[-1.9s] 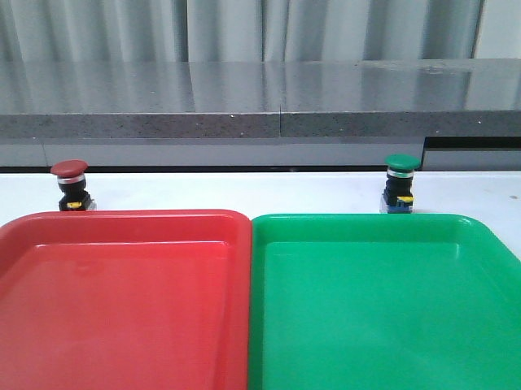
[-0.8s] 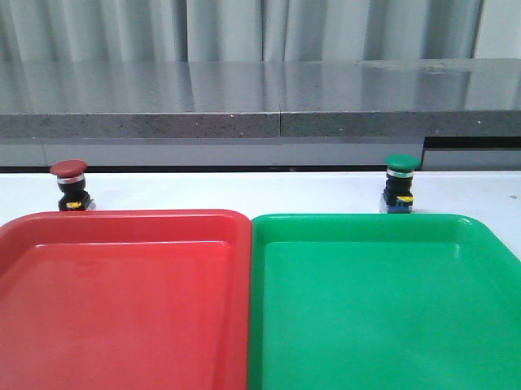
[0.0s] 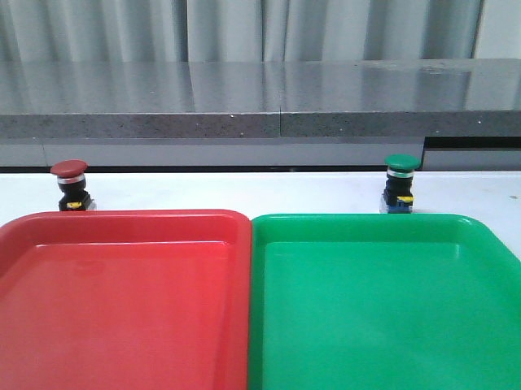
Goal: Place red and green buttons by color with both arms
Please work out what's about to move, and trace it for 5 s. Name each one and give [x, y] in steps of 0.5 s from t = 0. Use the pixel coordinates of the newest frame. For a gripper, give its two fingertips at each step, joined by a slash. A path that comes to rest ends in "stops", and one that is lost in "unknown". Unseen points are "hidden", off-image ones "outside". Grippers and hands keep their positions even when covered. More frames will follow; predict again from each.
red push button: [73, 188] [73, 188] [73, 188] [73, 188] [73, 188] [73, 188] [73, 188] [73, 188] [72, 160] [64, 151] [85, 195]
robot's left gripper: outside outside outside outside outside/[21, 111] [57, 152]/[103, 143] [95, 195]/[135, 189] [102, 210]/[133, 206] [107, 180]/[130, 176] [98, 155]/[125, 149] [124, 212]/[154, 205]

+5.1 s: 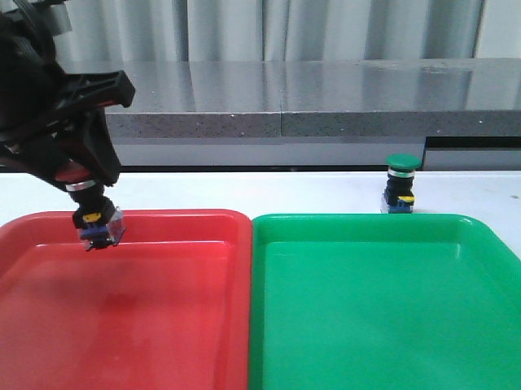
red push button: [91, 206] [94, 243] stops
robot's left gripper: [126, 221]/[156, 214] [130, 256]/[159, 251] [120, 259]/[169, 250] [117, 201]/[167, 191] [62, 91]/[114, 79] outside/[22, 57] outside outside outside outside outside

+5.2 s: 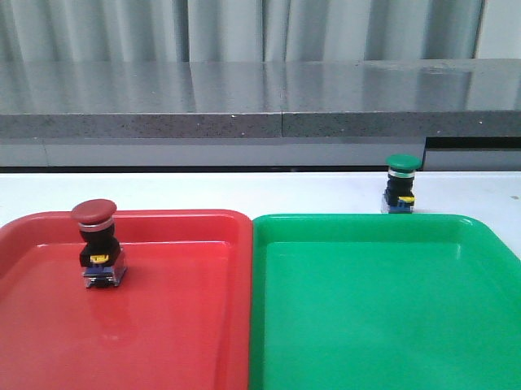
robot's right gripper: outside outside outside outside outside outside outside outside [483, 23]/outside [403, 107]/[454, 114] [386, 160]/[432, 165]

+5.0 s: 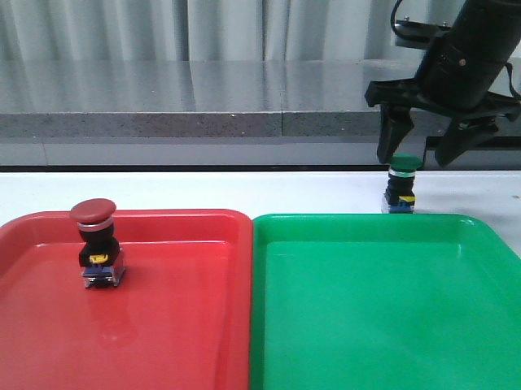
green push button: [400, 185] [402, 175] [407, 158] [416, 126] [412, 165] [408, 200] [405, 224] [405, 226] [404, 228] [403, 235] [402, 235]
robot's right gripper: [386, 160]/[432, 165] [389, 177]/[423, 180] [391, 145]/[421, 148] [390, 93]/[423, 96] [400, 170]/[437, 173] [388, 192]/[423, 195] [385, 209]/[420, 211] [385, 209]/[420, 211] [385, 209]/[420, 211] [379, 211]/[429, 215] [369, 191]/[423, 197]

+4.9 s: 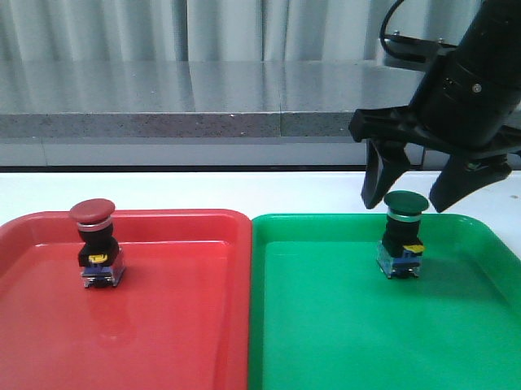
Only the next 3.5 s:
robot's right gripper: [371, 205]/[426, 210] [394, 73]/[451, 77] [505, 23]/outside outside outside outside outside outside

